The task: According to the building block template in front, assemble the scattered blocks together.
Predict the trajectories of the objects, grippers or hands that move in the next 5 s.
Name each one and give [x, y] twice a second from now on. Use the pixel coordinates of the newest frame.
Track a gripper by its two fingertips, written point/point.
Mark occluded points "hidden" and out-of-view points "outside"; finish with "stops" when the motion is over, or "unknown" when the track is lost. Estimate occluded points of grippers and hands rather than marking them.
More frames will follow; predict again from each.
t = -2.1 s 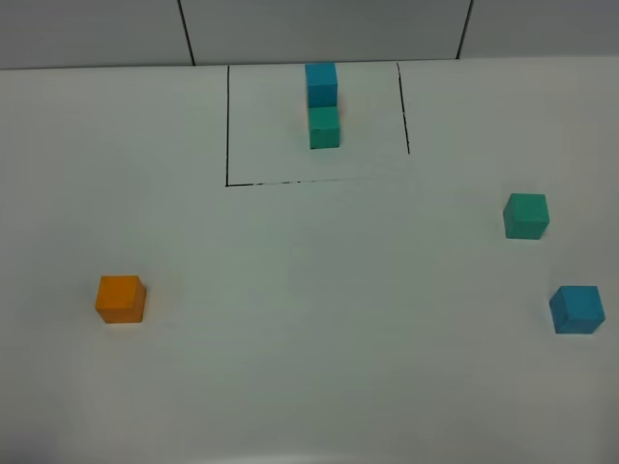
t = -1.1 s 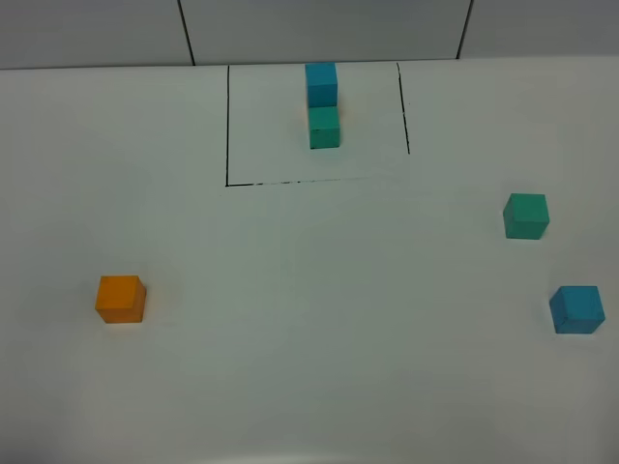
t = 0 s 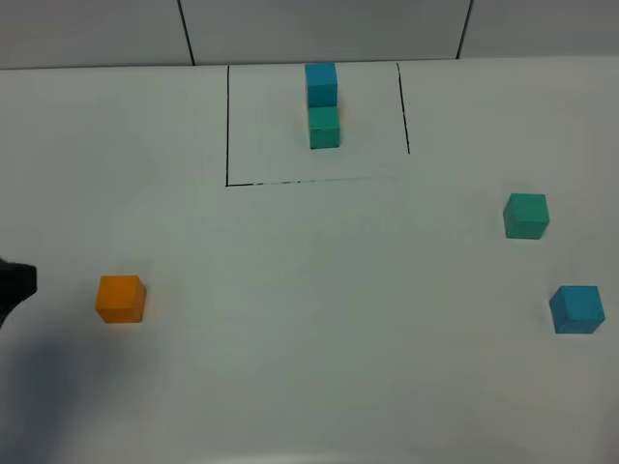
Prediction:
orange cube: [121, 299] [121, 299] [121, 299] [121, 299] [118, 298] [177, 264] [269, 233] [311, 224] [323, 224] [335, 224] [339, 223]
left gripper: outside [68, 288]/[21, 290] [135, 292]/[55, 295] [148, 311]/[72, 314] [135, 306]/[89, 307] [192, 275]/[157, 264] [279, 249]/[259, 228] [316, 245]/[305, 219] [324, 248]/[318, 219] [333, 252]/[331, 220] [340, 243]/[337, 208]

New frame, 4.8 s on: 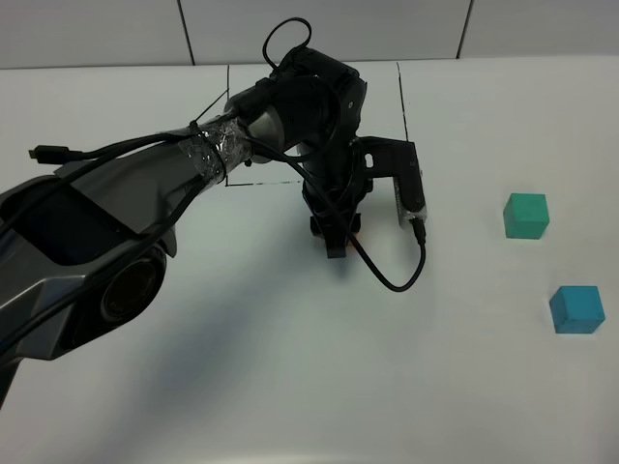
left gripper: [337, 256]/[337, 218] [344, 229]/[337, 197] [291, 198]/[278, 172] [175, 164]/[153, 144] [68, 132]/[39, 118] outside outside outside outside outside outside

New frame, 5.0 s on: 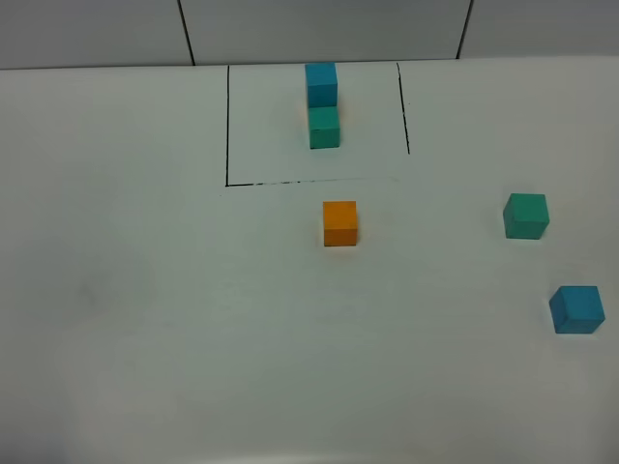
green cube: [526, 216] [526, 216] [526, 216] [526, 216] [526, 216] [526, 216] [526, 216] [495, 216] [448, 216] [402, 216] [391, 219]
right gripper: outside outside outside outside [611, 274]/[617, 282] [554, 235]/[616, 242] [500, 216]/[586, 219] [467, 215]/[534, 225] [435, 213]/[477, 234] [403, 211]/[421, 243] [396, 213]/[410, 247]

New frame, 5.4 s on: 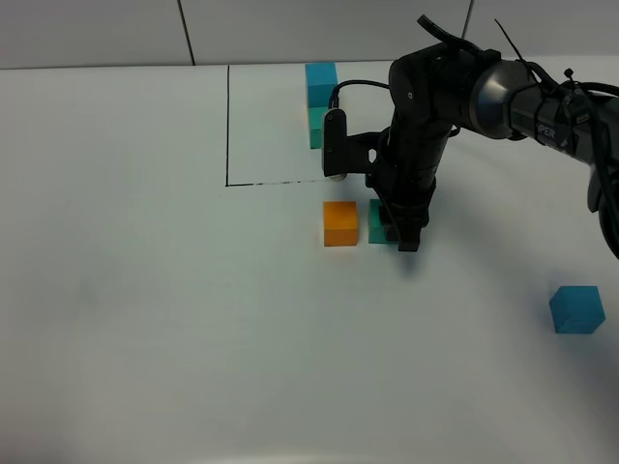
green cube: [386, 221] [373, 225] stops
blue cube: [576, 309] [576, 309] [576, 309] [576, 309] [576, 309] [576, 309] [573, 303] [570, 296] [527, 271] [415, 218] [351, 202]
right gripper: [393, 216]/[407, 249] [381, 219]/[396, 255] [381, 219]/[396, 255] [379, 216]/[391, 257] [396, 202]/[405, 235] [498, 228]/[511, 257] [525, 252]/[545, 270] [540, 274]/[568, 280] [512, 267]/[534, 277] [411, 213]/[410, 248] [354, 197]/[362, 230]

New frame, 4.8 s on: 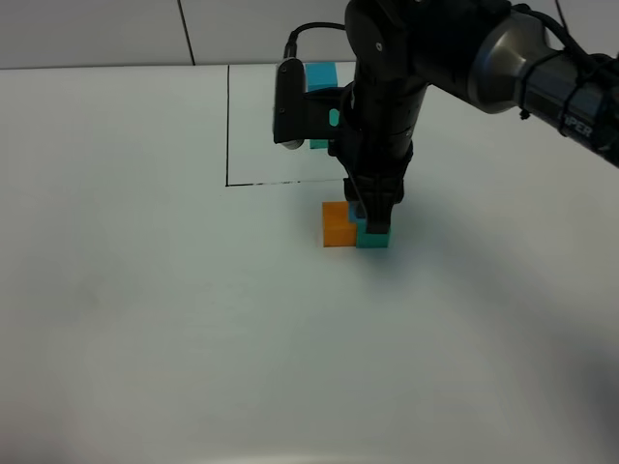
blue cube: [367, 200] [345, 204] [340, 208] stops
right gripper: [368, 198]/[377, 232] [347, 199]/[355, 232] [342, 201]/[349, 235] [342, 202]/[349, 236] [342, 203]/[348, 237] [342, 202]/[348, 236] [342, 202]/[348, 236] [342, 201]/[347, 236] [354, 187]/[355, 227] [396, 201]/[406, 233] [457, 251]/[479, 280]

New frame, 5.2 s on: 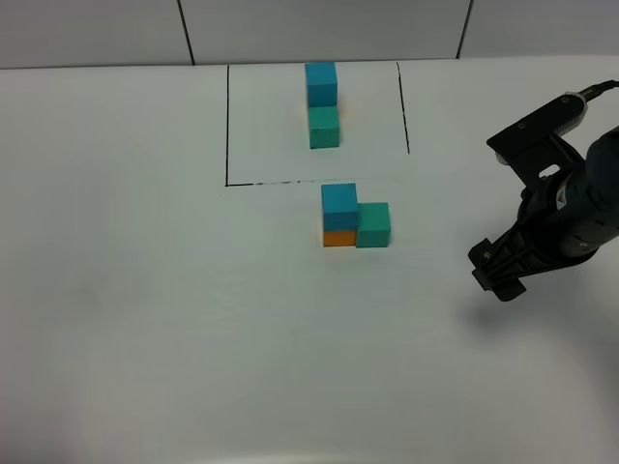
orange cube: [339, 223] [339, 223] [339, 223] hidden hidden hidden [334, 220] [337, 211] [335, 221] [330, 227] [327, 230]
green cube: [372, 225] [372, 225] [372, 225] [372, 225] [372, 225] [366, 235] [352, 238] [336, 237] [335, 248] [331, 254] [329, 257]
blue cube: [339, 207] [339, 207] [339, 207] hidden hidden hidden [335, 201] [338, 193] [335, 203] [329, 209] [325, 213]
right gripper: [482, 272]/[508, 299] [459, 225]/[476, 250] [362, 191]/[364, 227] [347, 203]/[346, 245] [337, 213]/[334, 259] [340, 211]/[325, 249] [347, 207]/[318, 228] [356, 211]/[316, 213] [355, 222]/[312, 225] [351, 227]/[301, 232] [349, 230]/[294, 237]

